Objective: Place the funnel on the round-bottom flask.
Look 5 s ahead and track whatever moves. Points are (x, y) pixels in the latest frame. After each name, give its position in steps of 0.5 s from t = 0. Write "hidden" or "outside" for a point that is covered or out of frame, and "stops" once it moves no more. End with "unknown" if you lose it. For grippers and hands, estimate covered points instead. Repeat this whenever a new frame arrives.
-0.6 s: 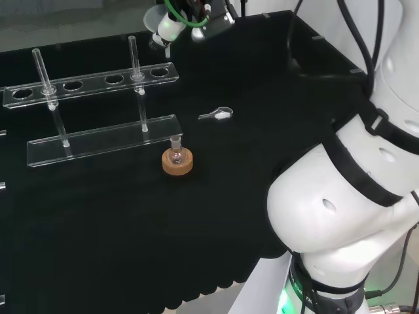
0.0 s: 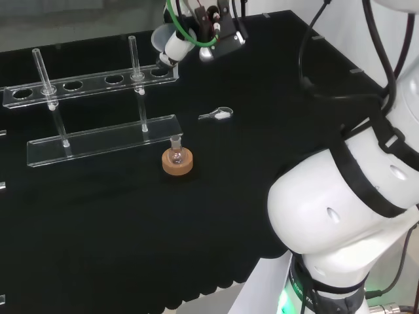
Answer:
translucent plastic funnel: (172, 46) (171, 63) (171, 80) (171, 97) (170, 104) (171, 109) (172, 111) (173, 115) (176, 119) (180, 120) (177, 125)
robot's hand: (168, 45) (164, 65) (163, 82) (165, 96) (164, 104) (165, 109) (165, 110) (167, 114) (170, 119) (175, 118) (169, 126)

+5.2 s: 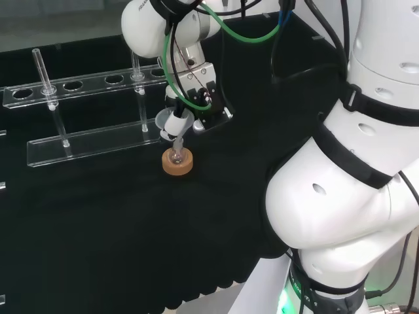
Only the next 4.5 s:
robot's hand: (169, 126) (165, 127) (164, 128) (163, 128) (164, 128) (164, 127) (166, 125) (161, 123) (154, 118) (161, 96)

